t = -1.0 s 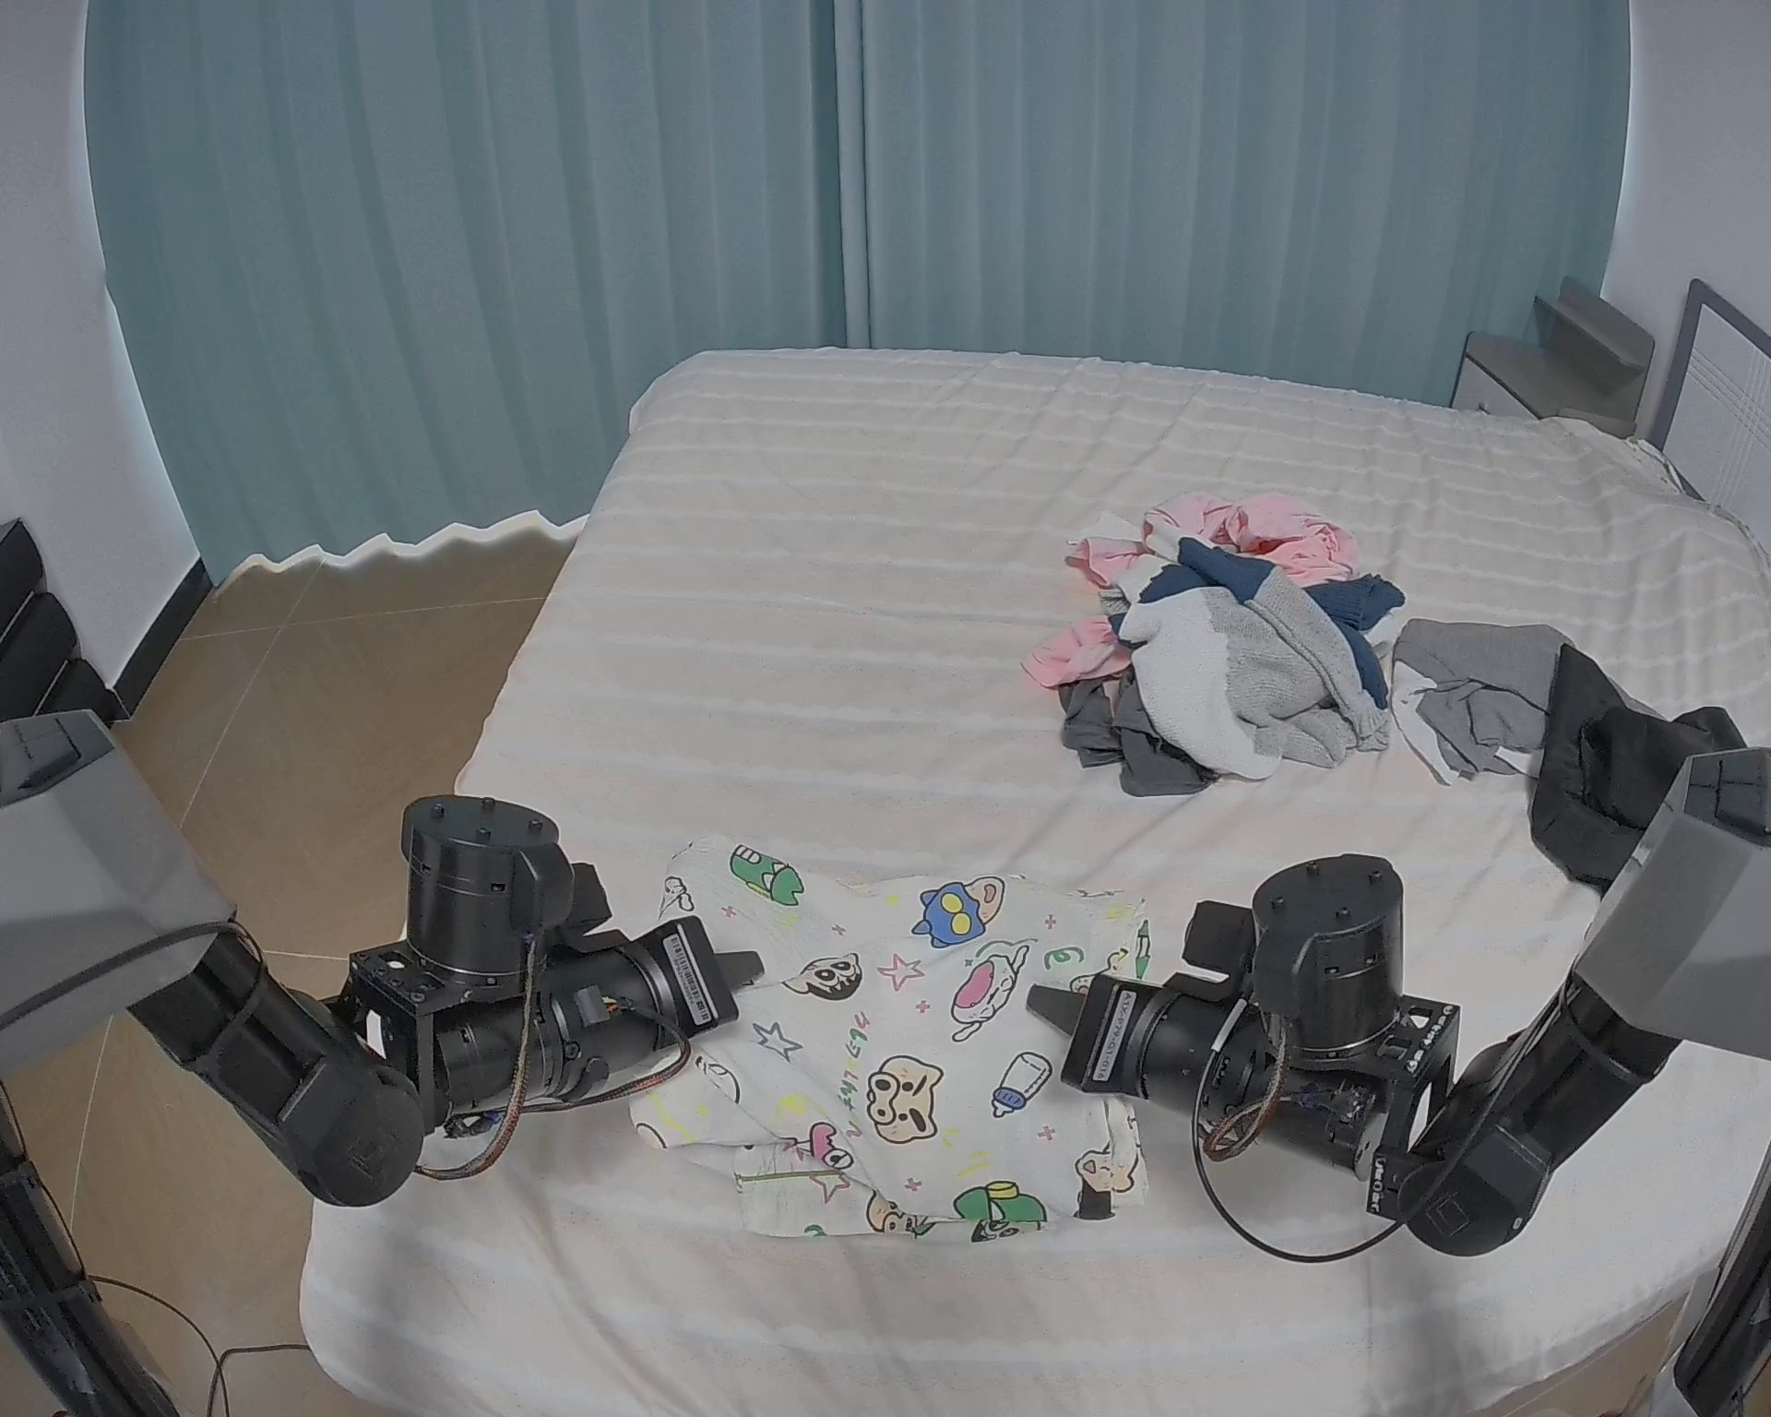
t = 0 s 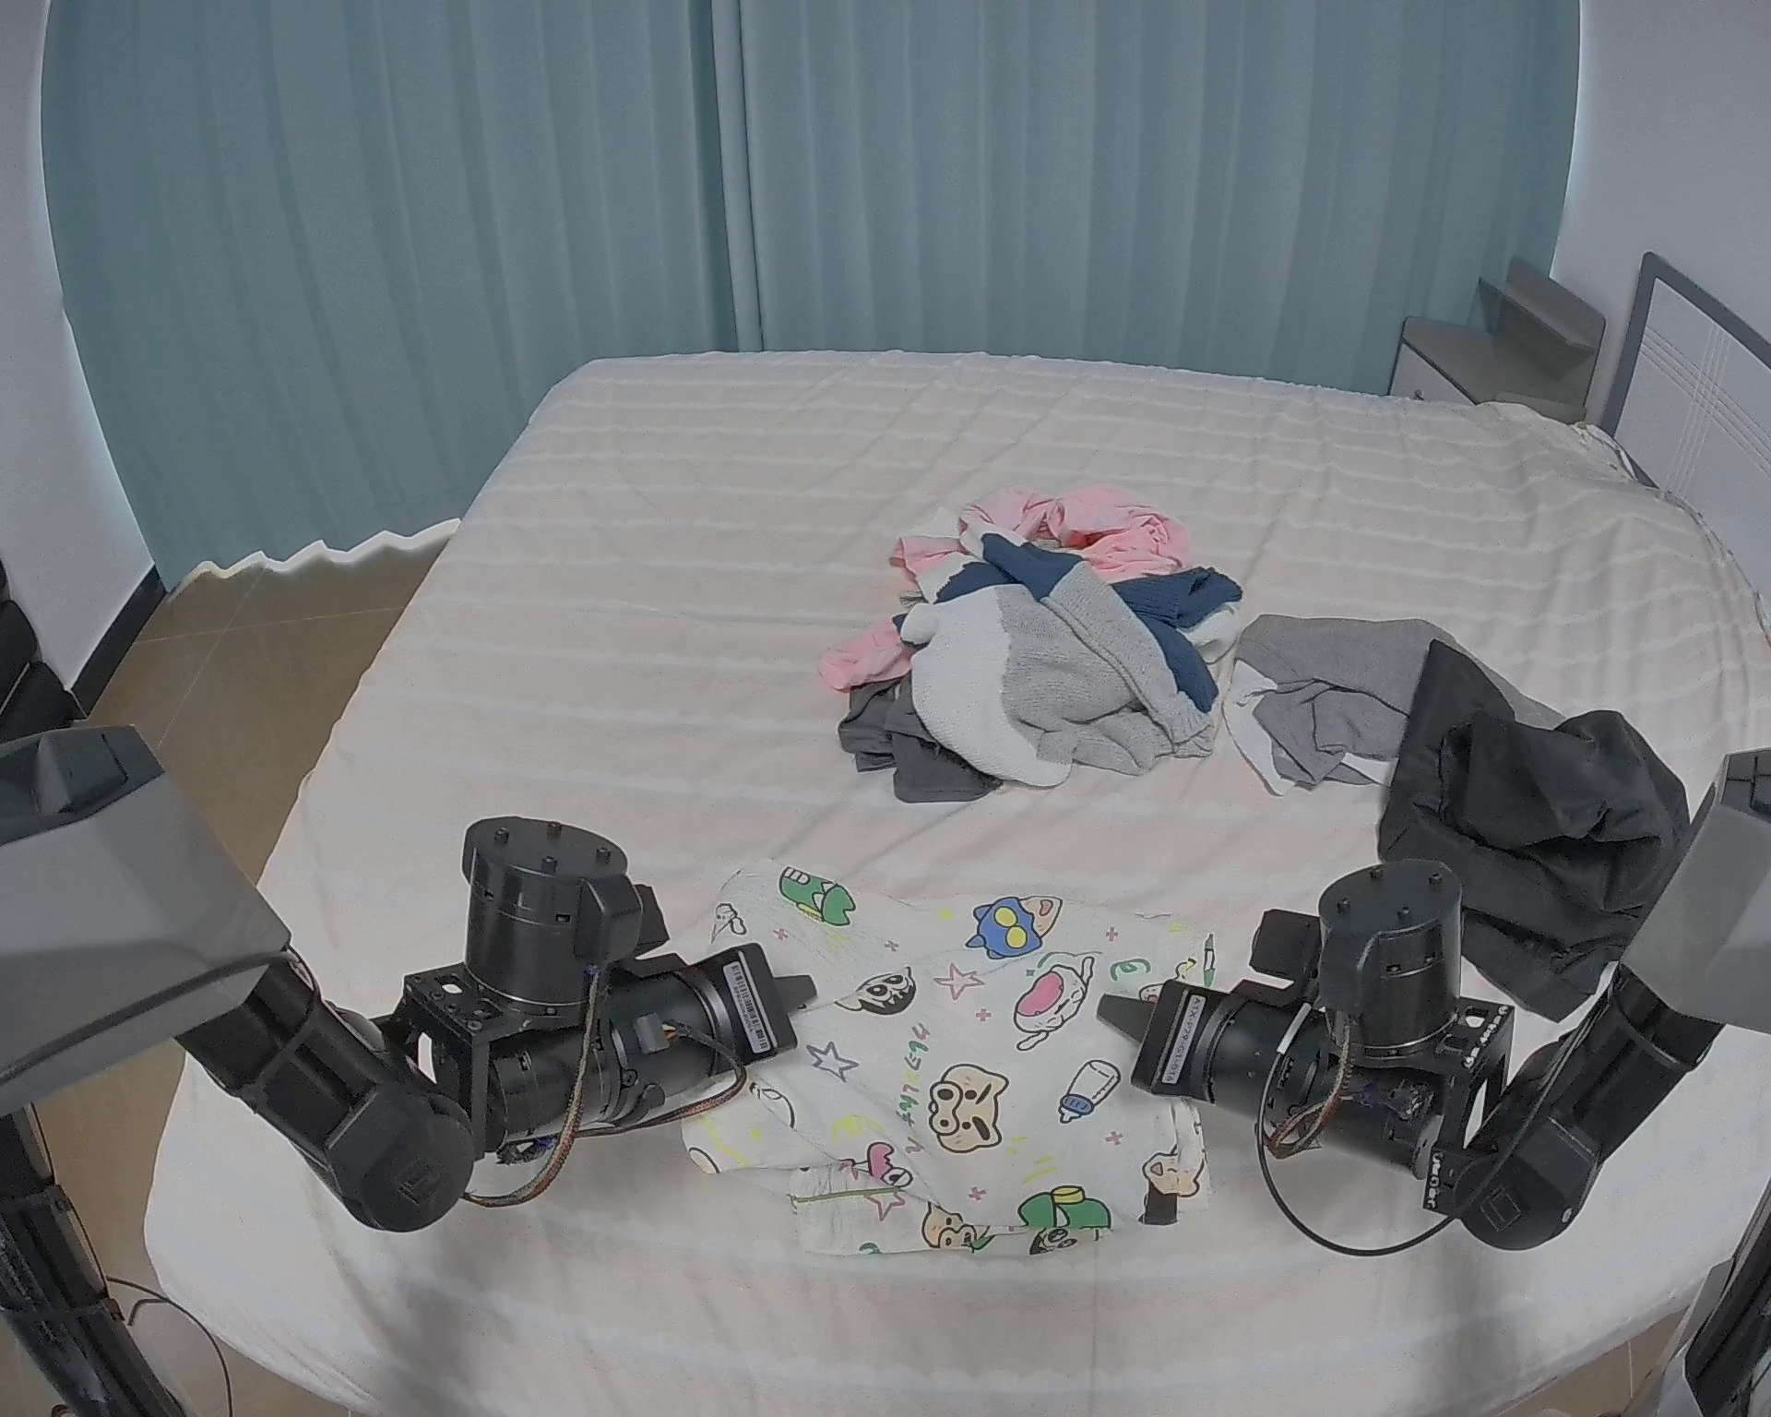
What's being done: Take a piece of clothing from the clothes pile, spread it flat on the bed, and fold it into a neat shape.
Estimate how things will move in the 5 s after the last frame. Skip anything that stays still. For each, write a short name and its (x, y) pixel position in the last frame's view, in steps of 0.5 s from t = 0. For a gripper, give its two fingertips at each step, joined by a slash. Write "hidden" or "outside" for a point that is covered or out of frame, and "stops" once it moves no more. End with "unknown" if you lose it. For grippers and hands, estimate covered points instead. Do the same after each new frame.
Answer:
white cartoon-print garment: (955, 1063) (980, 1102) (992, 1155) (983, 1184) stops
robot's left gripper: (788, 984)/(801, 979) (821, 1022)/(834, 1017) (833, 1091)/(846, 1087) (798, 1138)/(858, 1125) (711, 1133)/(842, 1103) (532, 1003)/(663, 946) (198, 1014)/(295, 950) outside/(32, 1098) (29, 1189)/(112, 1190) (56, 1189)/(147, 1211) (62, 1187)/(160, 1220)
robot's right gripper: (1105, 988)/(1114, 991) (1125, 1027)/(1134, 1028) (1134, 1081)/(1143, 1082) (1107, 1122)/(1158, 1126) (1145, 1109)/(1258, 1118) (1353, 988)/(1463, 1000) (1611, 959)/(1695, 976) (1674, 1130)/(1755, 1113) (1650, 1184)/(1738, 1123) (1612, 1229)/(1715, 1137) (1666, 1168)/(1758, 1118)

